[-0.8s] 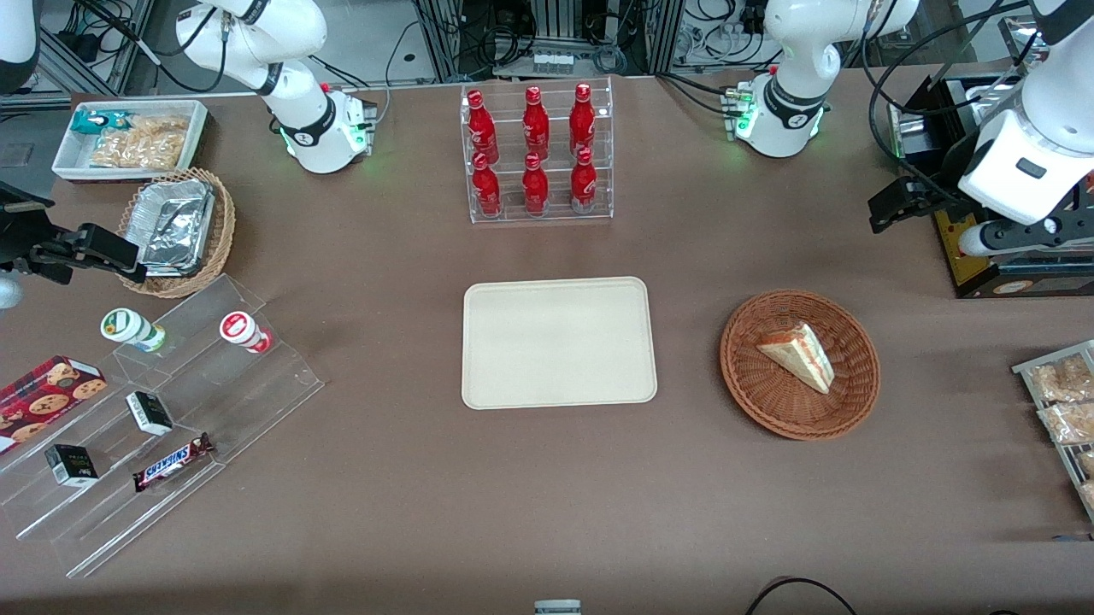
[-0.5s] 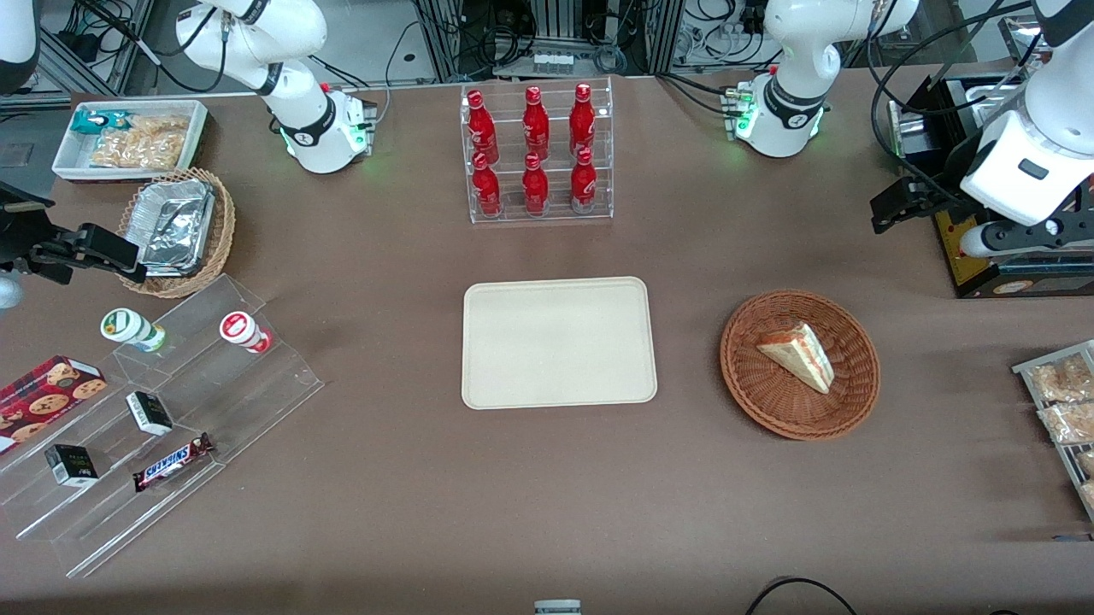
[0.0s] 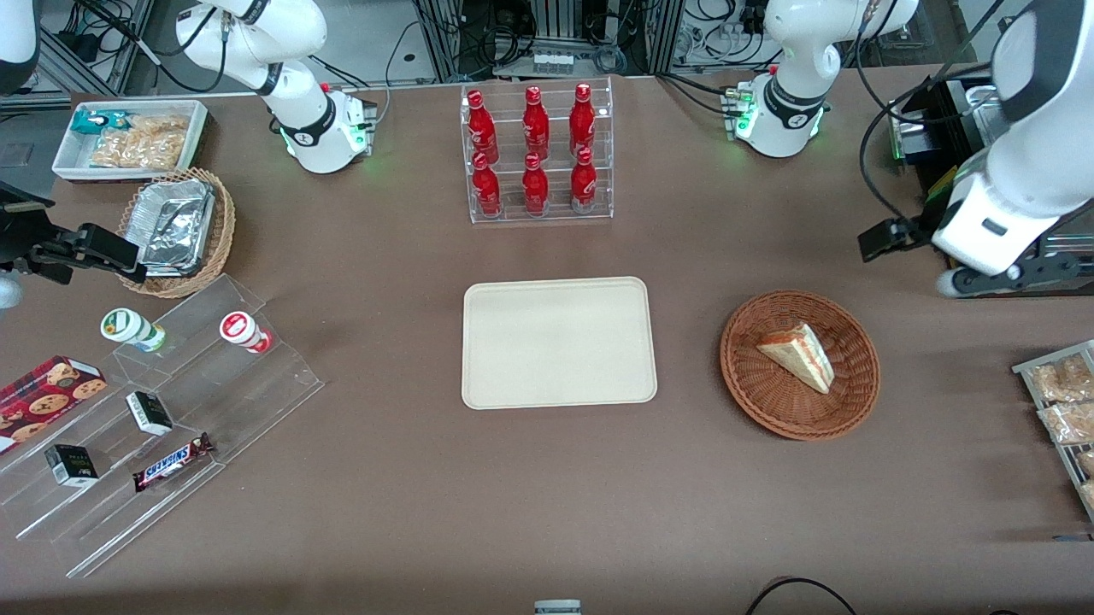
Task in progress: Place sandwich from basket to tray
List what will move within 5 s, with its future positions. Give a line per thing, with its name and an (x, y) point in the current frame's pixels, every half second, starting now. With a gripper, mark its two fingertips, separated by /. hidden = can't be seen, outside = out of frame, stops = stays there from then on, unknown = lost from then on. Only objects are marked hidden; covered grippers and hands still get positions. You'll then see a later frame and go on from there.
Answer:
triangular sandwich: (798, 355) (798, 355) (798, 355) (798, 355) (799, 357) (806, 369) (812, 381) (709, 371) (634, 370) (590, 370) (573, 361)
gripper: (867, 255)/(931, 244) (816, 299)/(866, 282) (784, 341)/(821, 312) (772, 349)/(807, 321) (779, 357)/(812, 329) (785, 354)/(798, 342) (803, 365)/(810, 361) (700, 341)/(708, 340) (621, 338)/(629, 338) (581, 342)/(589, 342) (565, 332)/(576, 332)

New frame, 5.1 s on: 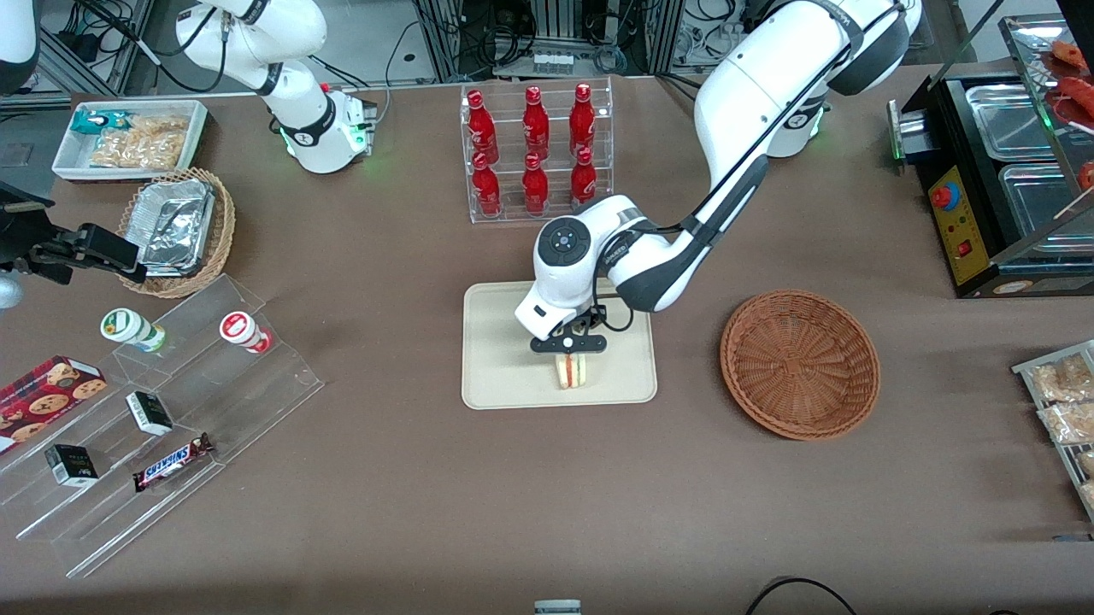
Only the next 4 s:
gripper: (561, 332)/(577, 331) (558, 343)/(596, 338) (596, 367)/(645, 350) (713, 369)/(765, 345) (761, 353)/(816, 330) (804, 296)/(867, 273) (860, 262)/(930, 262) (860, 245)/(931, 247) (879, 228)/(951, 227)

